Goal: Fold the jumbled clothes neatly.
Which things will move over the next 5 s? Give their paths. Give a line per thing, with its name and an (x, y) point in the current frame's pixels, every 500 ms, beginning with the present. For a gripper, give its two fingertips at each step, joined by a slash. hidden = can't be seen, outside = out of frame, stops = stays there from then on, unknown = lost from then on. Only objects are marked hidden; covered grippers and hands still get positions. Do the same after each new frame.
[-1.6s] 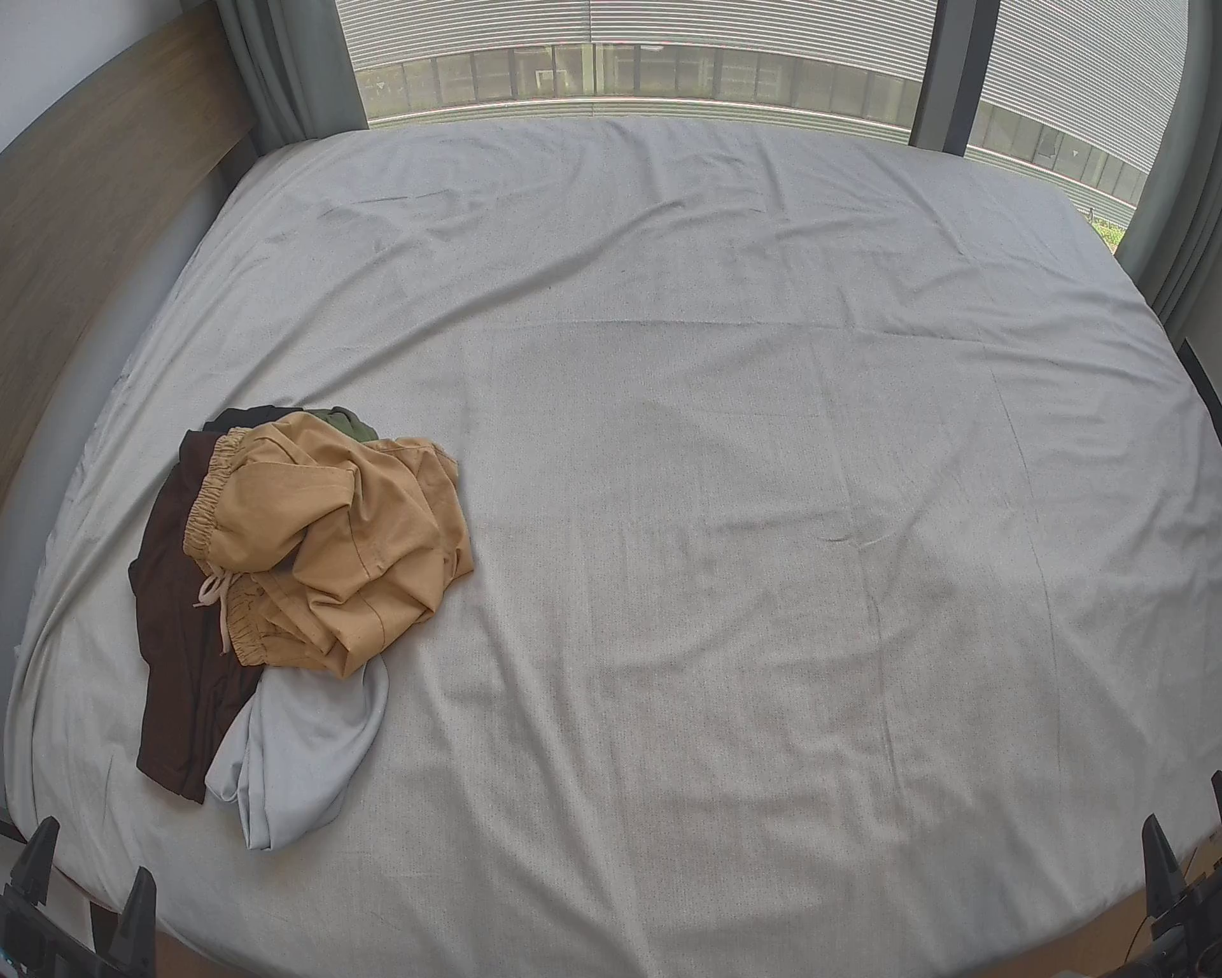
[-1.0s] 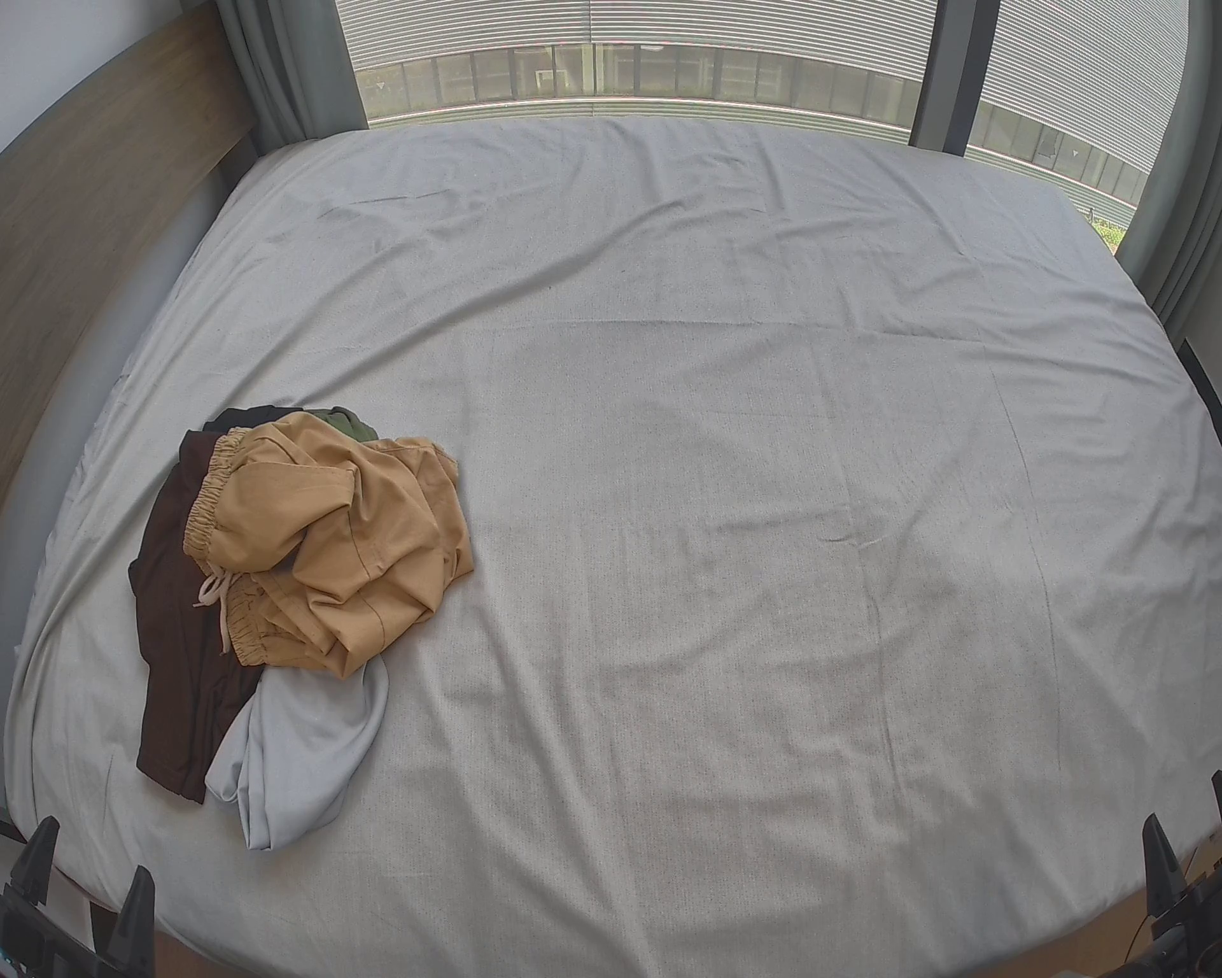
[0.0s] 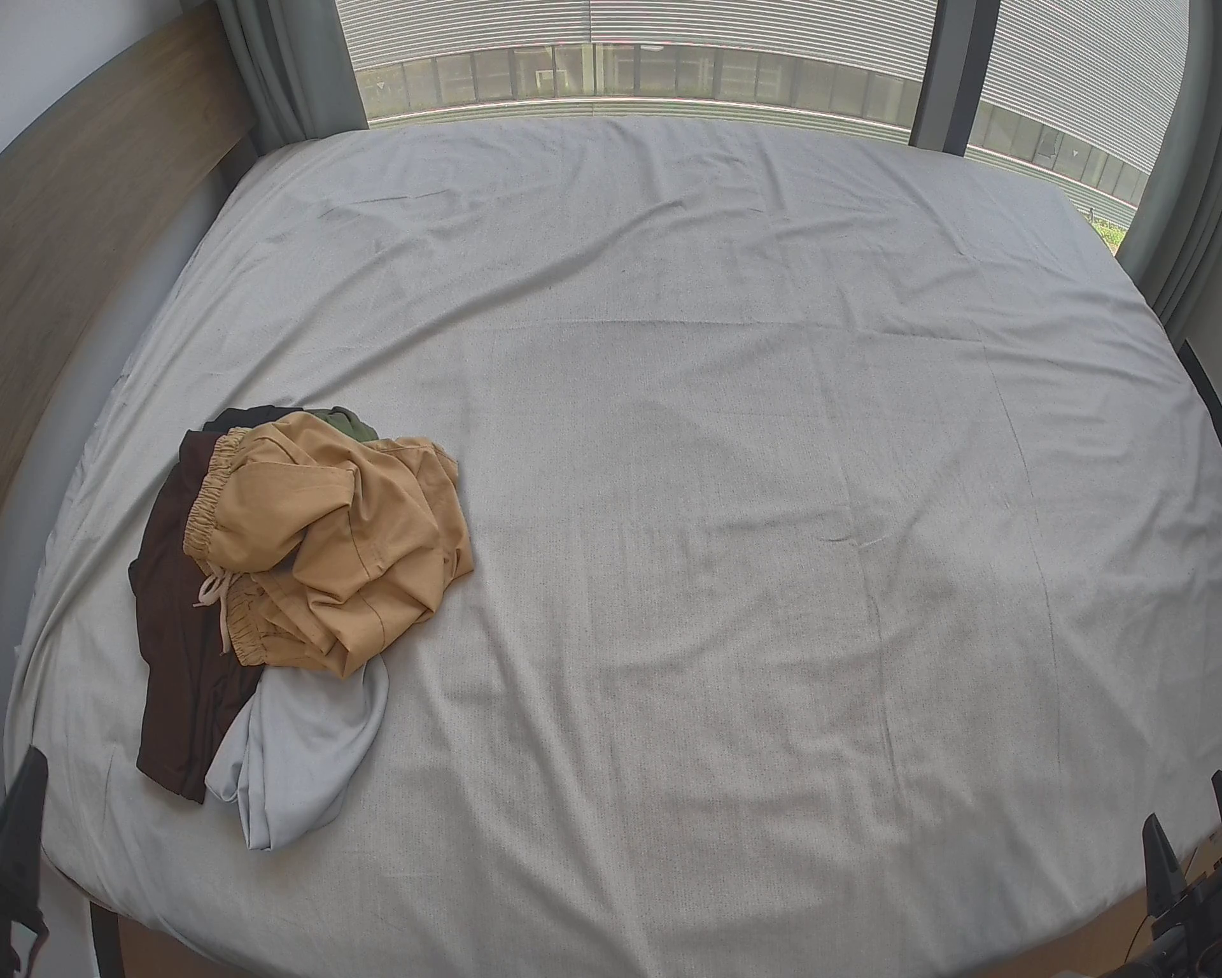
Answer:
robot's left gripper: outside/(39, 756) (25, 525)/(55, 493) (126, 466)/(177, 427) (135, 465)/(185, 428) (134, 475)/(176, 434) (143, 469)/(180, 424) (163, 473)/(199, 432) (178, 477)/(214, 439) (220, 492)/(257, 456) (221, 463)/(247, 410) (239, 455)/(262, 399)

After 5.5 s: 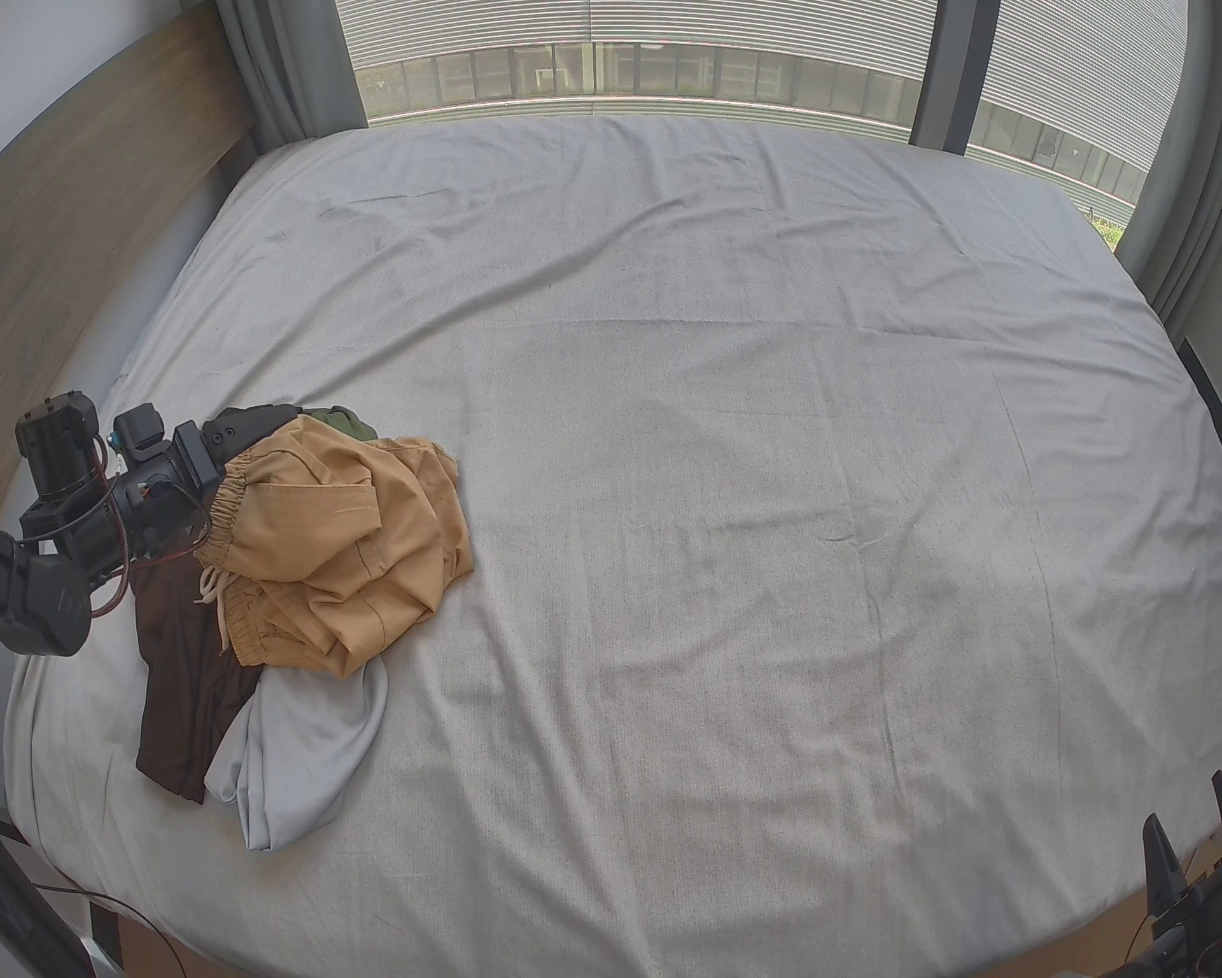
tan drawstring shorts: (338, 541) (340, 542) (343, 544) (345, 540) (347, 532) (349, 525) (393, 521) (449, 518) (503, 510) (556, 478) (607, 457)
robot's left gripper: (261, 462)/(289, 414) (280, 461)/(282, 459) (279, 471)/(284, 464) (273, 505)/(305, 480) (296, 492)/(298, 491) (302, 395)/(304, 393) (312, 333)/(312, 330) (410, 391)/(412, 391) (545, 300)/(548, 298) (561, 166)/(562, 159) (557, 137)/(556, 128)

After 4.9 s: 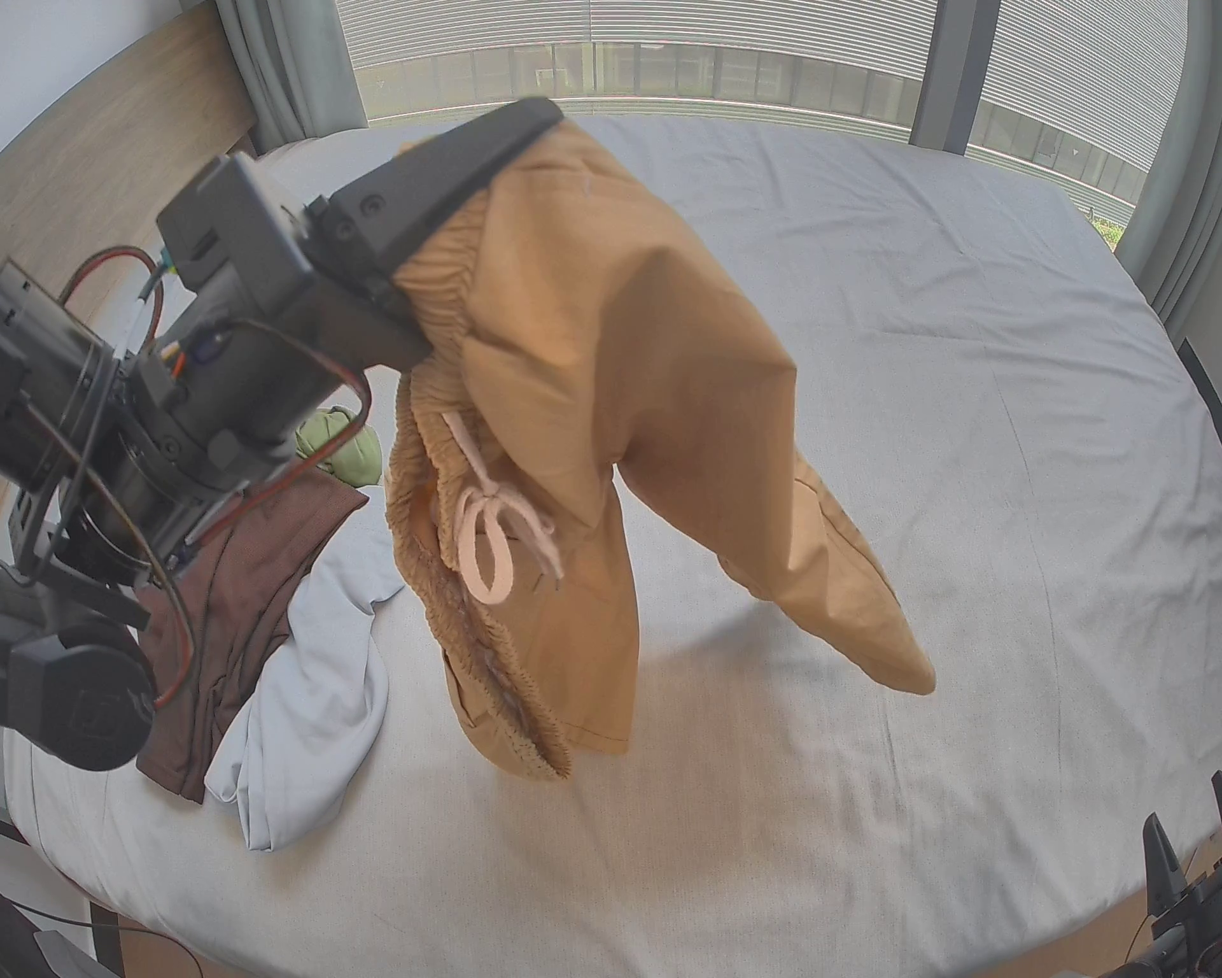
tan drawstring shorts: (609, 449) (597, 487) (588, 506) (588, 506) (586, 506) (582, 504) (573, 500) (567, 500) (560, 500) (553, 499) (546, 499)
robot's left gripper: (550, 116)/(549, 106) (592, 229)/(594, 224) (595, 241)/(598, 238) (596, 245)/(599, 242) (595, 245)/(597, 242) (584, 241)/(587, 238) (558, 237)/(560, 234) (545, 237)/(547, 233) (515, 230)/(517, 227) (503, 227)/(504, 224) (492, 226)/(494, 223)
robot's right gripper: (1157, 810)/(1219, 771) (1157, 810)/(1219, 771) (1156, 811)/(1218, 771) (1217, 758)/outside (1216, 671)/outside (1128, 410)/(1145, 435) (964, 419)/(1002, 462) (865, 501)/(909, 552) (795, 583)/(843, 636) (748, 655)/(803, 702) (715, 658)/(764, 705)

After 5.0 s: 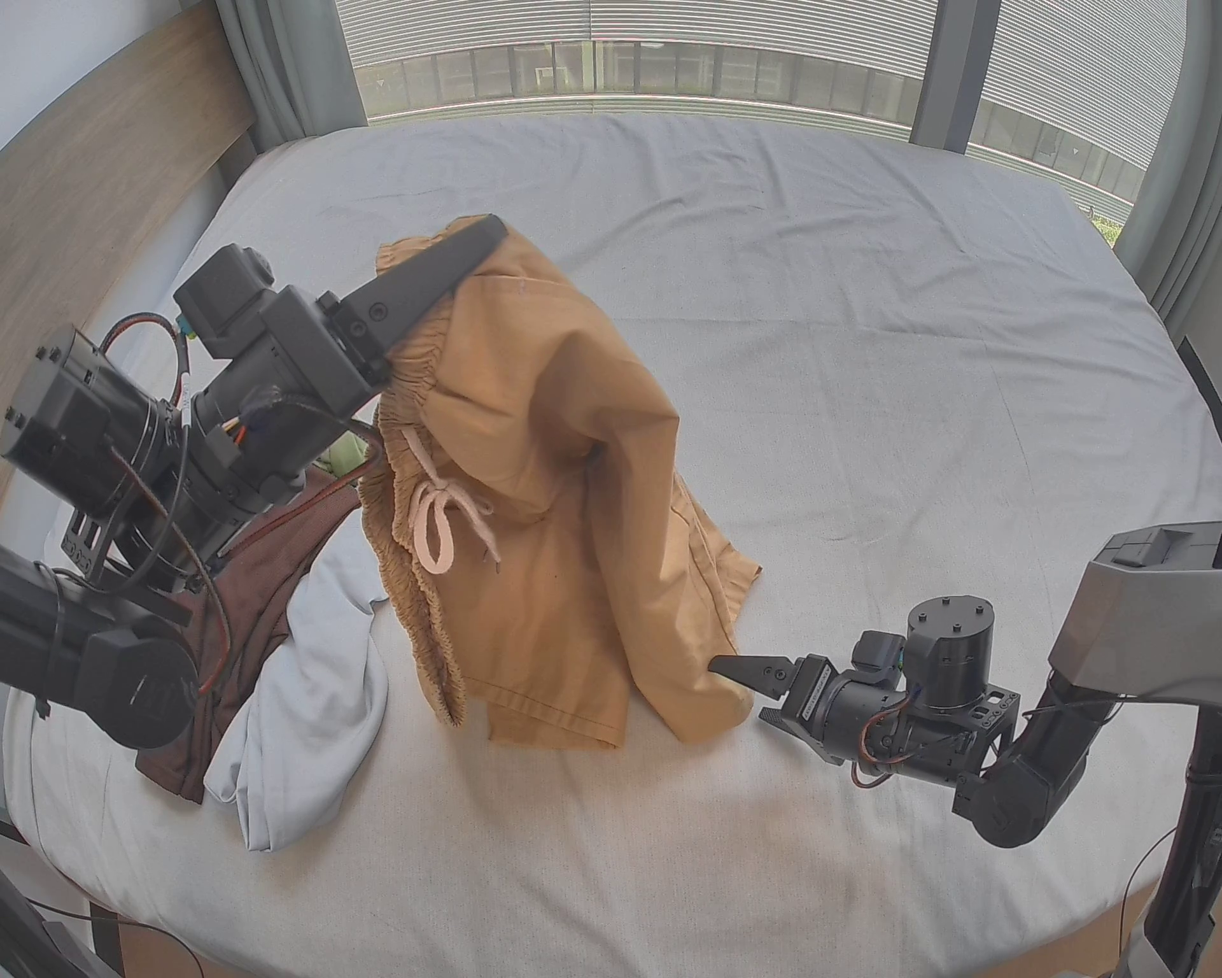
tan drawstring shorts: (546, 499) (544, 502) (535, 512) (532, 522) (547, 538) (558, 564) (560, 591) stops
robot's left gripper: (492, 226)/(494, 223) (489, 232)/(491, 229) (471, 248)/(472, 245) (452, 273)/(454, 271) (448, 311)/(449, 309) (434, 383)/(436, 381) (418, 418)/(420, 416) stops
robot's right gripper: (715, 658)/(764, 705) (698, 651)/(741, 698) (730, 673)/(732, 675) (787, 589)/(788, 592) (861, 512)/(862, 515) (909, 500)/(910, 503) (865, 591)/(866, 593) (824, 636)/(849, 661) (807, 620)/(842, 667) (779, 612)/(807, 661) (780, 599)/(804, 653)

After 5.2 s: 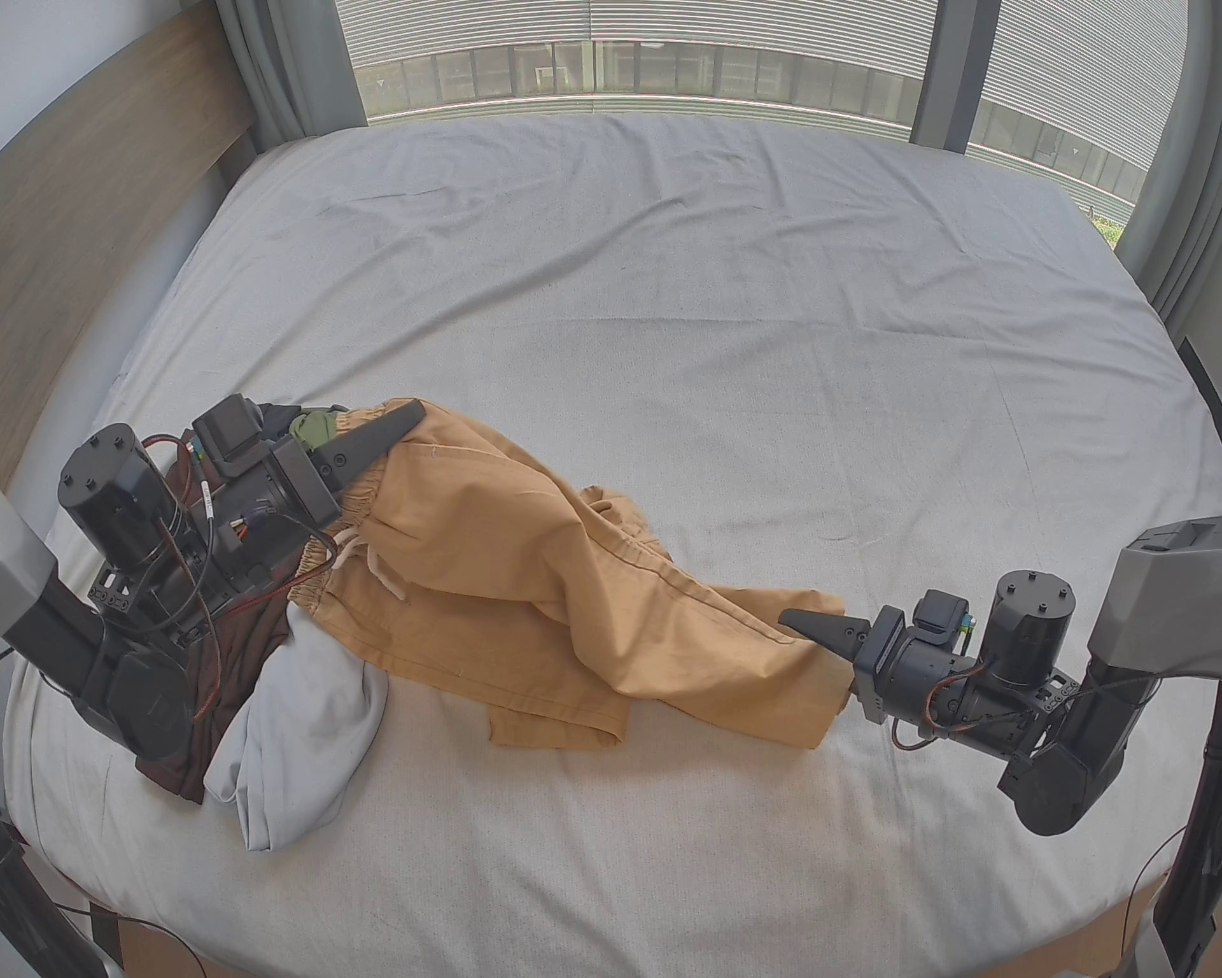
tan drawstring shorts: (554, 596) (549, 555) (545, 514) (544, 487) (561, 478) (590, 472) (621, 472) (653, 479) (644, 477) (636, 474) (632, 471)
robot's left gripper: (415, 410)/(417, 408) (415, 400)/(417, 398) (374, 285)/(375, 281) (371, 243)/(370, 239) (354, 248)/(353, 244) (352, 276)/(352, 273) (369, 309)/(369, 306) (378, 349)/(379, 346) (362, 337)/(363, 335) (338, 299)/(339, 296) (337, 294)/(338, 291)
robot's right gripper: (785, 608)/(800, 642) (805, 595)/(806, 597) (877, 492)/(876, 495) (907, 426)/(907, 428) (939, 365)/(940, 366) (1000, 329)/(1001, 331) (1030, 298)/(1031, 300) (1051, 280)/(1051, 282) (1015, 339)/(1016, 340) (1014, 348)/(1015, 350) (1012, 348)/(1013, 350)

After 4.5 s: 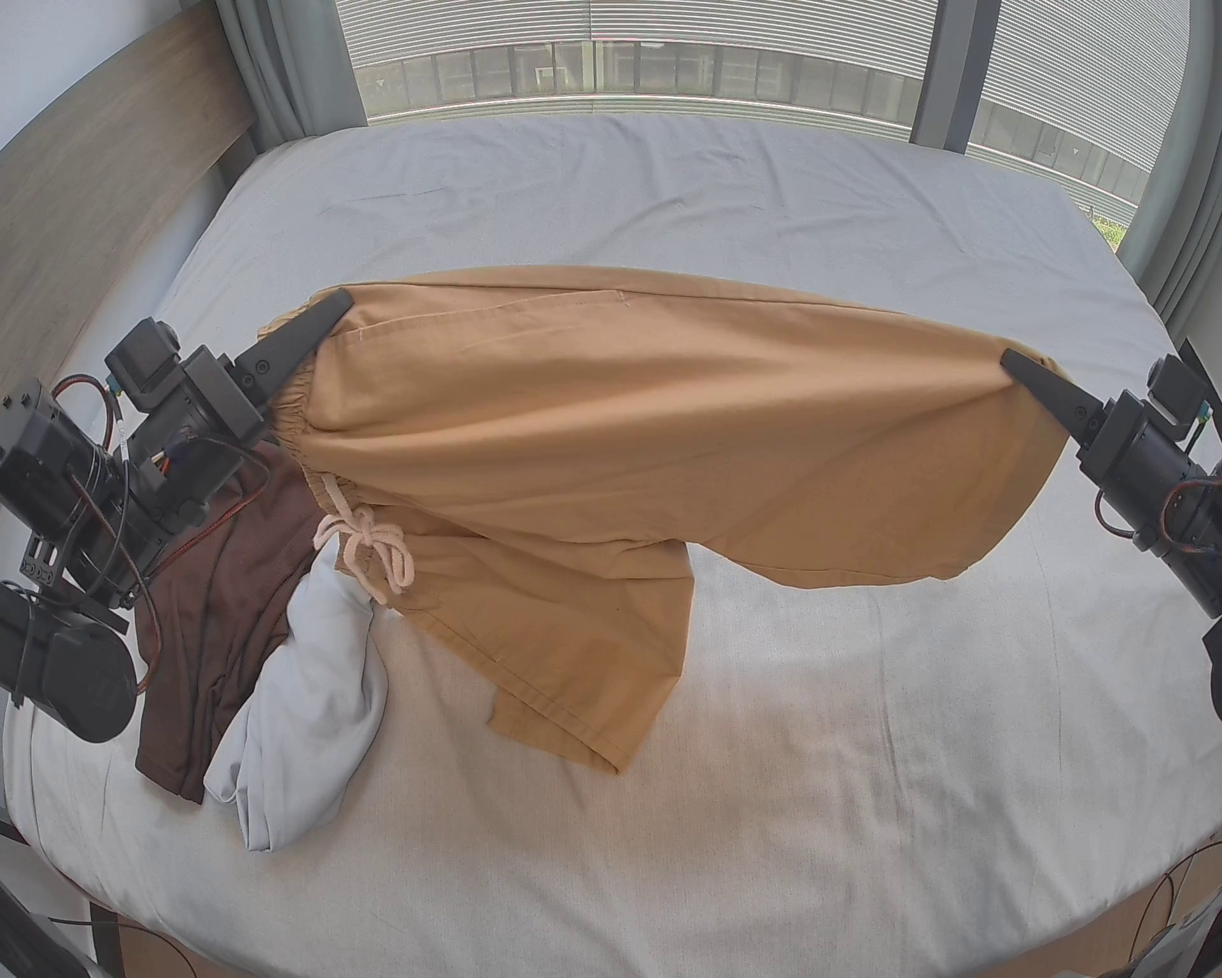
tan drawstring shorts: (636, 474) (632, 471) (623, 462) (621, 458) (626, 466) (630, 477) (627, 488) (614, 511) (604, 528) stops
robot's left gripper: (338, 299)/(339, 296) (337, 294)/(338, 291) (339, 285)/(341, 282) (361, 260)/(363, 257) (401, 272)/(404, 270) (427, 285)/(430, 283) (430, 300)/(453, 281) (445, 328)/(486, 291) (387, 343)/(445, 309) (357, 367)/(416, 337) (343, 445)/(395, 426)
robot's right gripper: (1014, 348)/(1015, 350) (1012, 348)/(1013, 350) (975, 313)/(977, 314) (932, 311)/(933, 313) (920, 318)/(922, 319) (908, 327)/(910, 328) (904, 311)/(920, 321) (897, 331)/(939, 354) (875, 373)/(917, 391) (833, 434)/(880, 442) (776, 534)/(830, 526)

